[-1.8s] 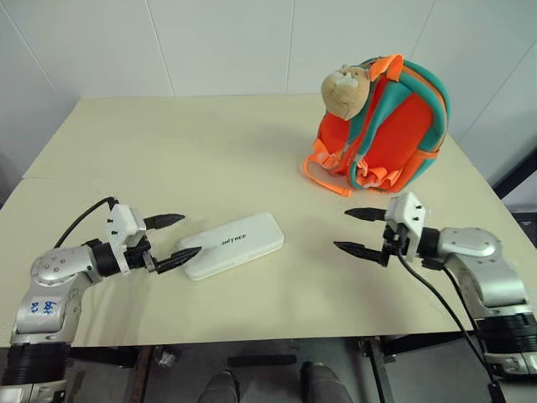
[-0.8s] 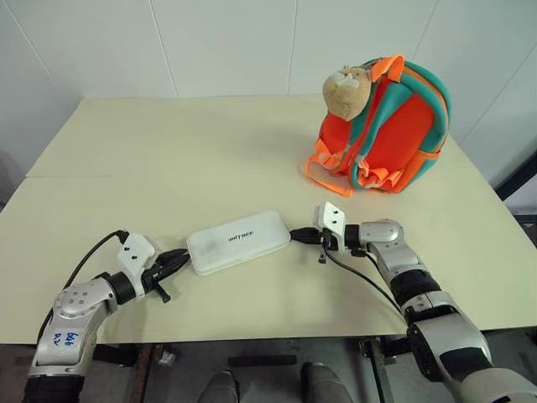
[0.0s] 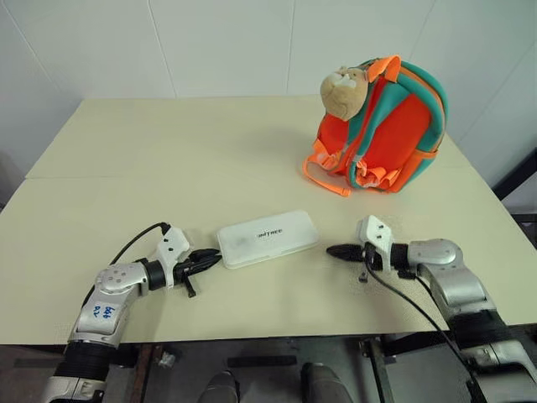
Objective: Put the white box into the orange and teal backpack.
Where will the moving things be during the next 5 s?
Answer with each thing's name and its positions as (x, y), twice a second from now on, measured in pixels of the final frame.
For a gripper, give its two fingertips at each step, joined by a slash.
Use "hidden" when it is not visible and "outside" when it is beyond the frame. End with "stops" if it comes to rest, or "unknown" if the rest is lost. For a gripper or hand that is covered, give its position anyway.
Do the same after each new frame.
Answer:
white box: (268, 239) (263, 243) (258, 246) (258, 247) (262, 246) (267, 249) (276, 249) (281, 249) (281, 249) (277, 249) (267, 248)
left gripper: (219, 251)/(222, 257) (220, 253)/(223, 259) (214, 255)/(217, 260) (192, 255)/(195, 259) (209, 250)/(212, 254) (215, 241)/(217, 246) (216, 239)/(224, 249) (204, 237)/(215, 247) (203, 246)/(214, 250) (221, 255)/(231, 252) (232, 254)/(241, 247)
right gripper: (327, 249)/(326, 251) (323, 241)/(322, 243) (313, 251)/(311, 254) (316, 246)/(314, 249) (314, 242)/(313, 245) (321, 259)/(319, 262) (335, 245)/(331, 254) (349, 237)/(341, 256) (344, 242)/(336, 268) (330, 247)/(321, 273) (316, 242)/(307, 271)

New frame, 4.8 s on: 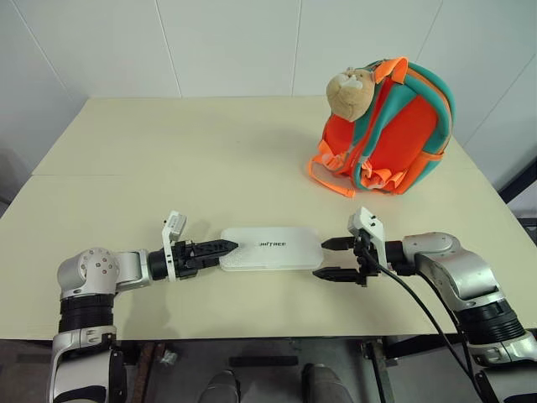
white box: (271, 249) (260, 248) (262, 246) (248, 242) (240, 241) (210, 233) (173, 223) (173, 204) (170, 178) (197, 174) (222, 174)
orange and teal backpack: (385, 128) (385, 128) (385, 128) (385, 128) (383, 127) (360, 132) (336, 138) (323, 178) (320, 195) (325, 200) (333, 198)
tan plush zipper charm: (347, 92) (347, 92) (347, 92) (347, 92) (338, 90) (309, 100) (279, 110) (273, 160) (271, 185) (273, 191) (276, 185)
left gripper: (228, 254)/(238, 245) (238, 253)/(246, 249) (241, 256)/(248, 253) (230, 256)/(236, 253) (225, 256)/(230, 253) (198, 250)/(203, 246) (166, 243)/(169, 238) (170, 229)/(172, 223) (166, 214)/(168, 206) (186, 201)/(190, 203) (245, 183)/(246, 198)
right gripper: (321, 245)/(312, 273) (310, 238)/(300, 267) (327, 225)/(314, 251) (382, 160)/(356, 172) (355, 133)/(323, 143) (329, 146)/(308, 153) (299, 160)/(289, 163) (316, 212)/(309, 220) (320, 234)/(314, 243) (319, 243)/(313, 252) (316, 242)/(310, 251)

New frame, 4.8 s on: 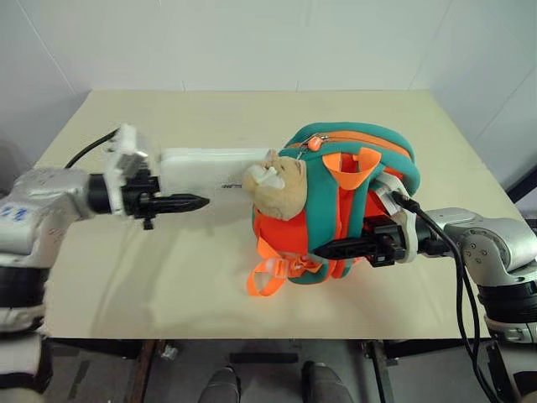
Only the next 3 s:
tan plush zipper charm: (275, 186) (276, 184) (266, 191) (277, 184) (288, 177) (243, 174) (229, 210)
left gripper: (206, 186)/(210, 201) (305, 177)/(300, 193) (267, 160)/(265, 200) (269, 162)/(271, 194) (271, 164)/(277, 188) (228, 168)/(232, 180) (218, 207)/(219, 216)
right gripper: (319, 243)/(313, 252) (311, 241)/(305, 250) (308, 243)/(301, 252) (308, 241)/(301, 251) (308, 240)/(301, 250) (306, 243)/(300, 252) (303, 243)/(297, 252)

